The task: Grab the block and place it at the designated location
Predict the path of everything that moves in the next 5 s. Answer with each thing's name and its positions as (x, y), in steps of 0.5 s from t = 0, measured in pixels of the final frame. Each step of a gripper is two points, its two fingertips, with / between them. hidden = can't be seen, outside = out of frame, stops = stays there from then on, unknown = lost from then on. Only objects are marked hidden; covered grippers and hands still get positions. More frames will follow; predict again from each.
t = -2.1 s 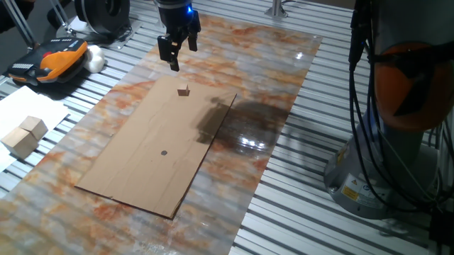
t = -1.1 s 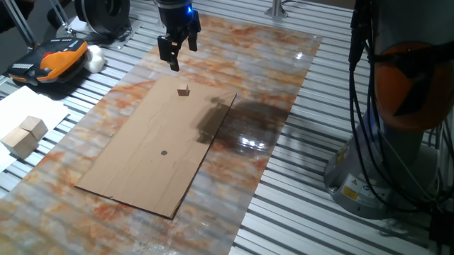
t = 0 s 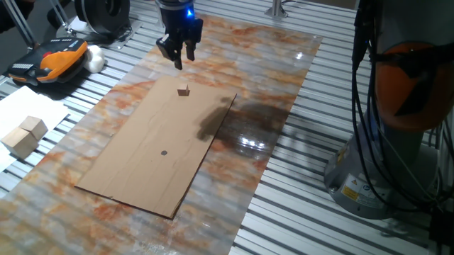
gripper: (180, 66)/(190, 59) (184, 64)/(186, 62) (184, 64)/(184, 64) (181, 63)/(181, 63) (176, 67)/(182, 63) (172, 73)/(184, 66) (172, 81)/(183, 74) (176, 85)/(186, 77) (174, 90)/(188, 80) (174, 91)/(188, 82) (177, 92)/(186, 84)

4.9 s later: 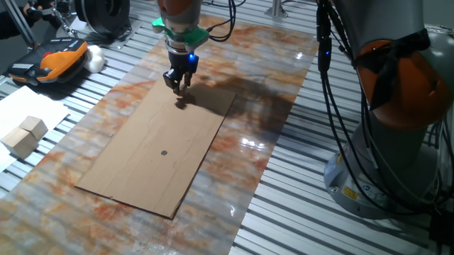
small wooden block: (182, 90) (182, 90) (179, 89) (175, 84) (165, 81) (161, 86) (161, 86) (160, 87) (160, 87) (157, 88) (151, 102)
gripper: (177, 92)/(186, 84) (178, 91)/(185, 85) (179, 89)/(184, 84) (172, 84)/(178, 79) (162, 81)/(170, 76) (158, 86)/(166, 81) (157, 87)/(166, 82) (157, 87)/(165, 82) (157, 87)/(165, 82) (156, 87)/(164, 83) (139, 96)/(147, 91)

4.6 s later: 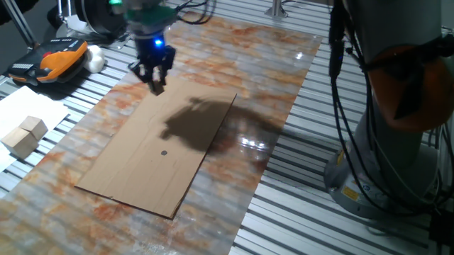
small wooden block: (156, 88) (150, 106) (143, 124) (148, 131) (152, 134) (152, 135) (152, 135) (152, 135) (153, 138) (156, 142) (159, 145)
gripper: (155, 87)/(163, 83) (138, 97)/(147, 92) (137, 121)/(145, 115) (149, 133)/(157, 127) (149, 136)/(157, 130) (149, 136)/(157, 130) (149, 136)/(157, 130) (149, 136)/(157, 130) (149, 138)/(157, 132) (151, 142)/(159, 136) (157, 146)/(164, 140)

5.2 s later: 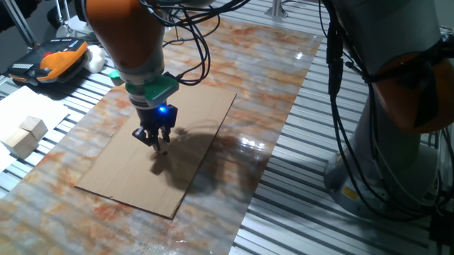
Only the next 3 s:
gripper: (157, 147)/(165, 141) (159, 150)/(167, 144) (159, 149)/(167, 143) (156, 150)/(170, 140) (151, 138)/(161, 130) (152, 126)/(153, 125) (151, 126)/(151, 126)

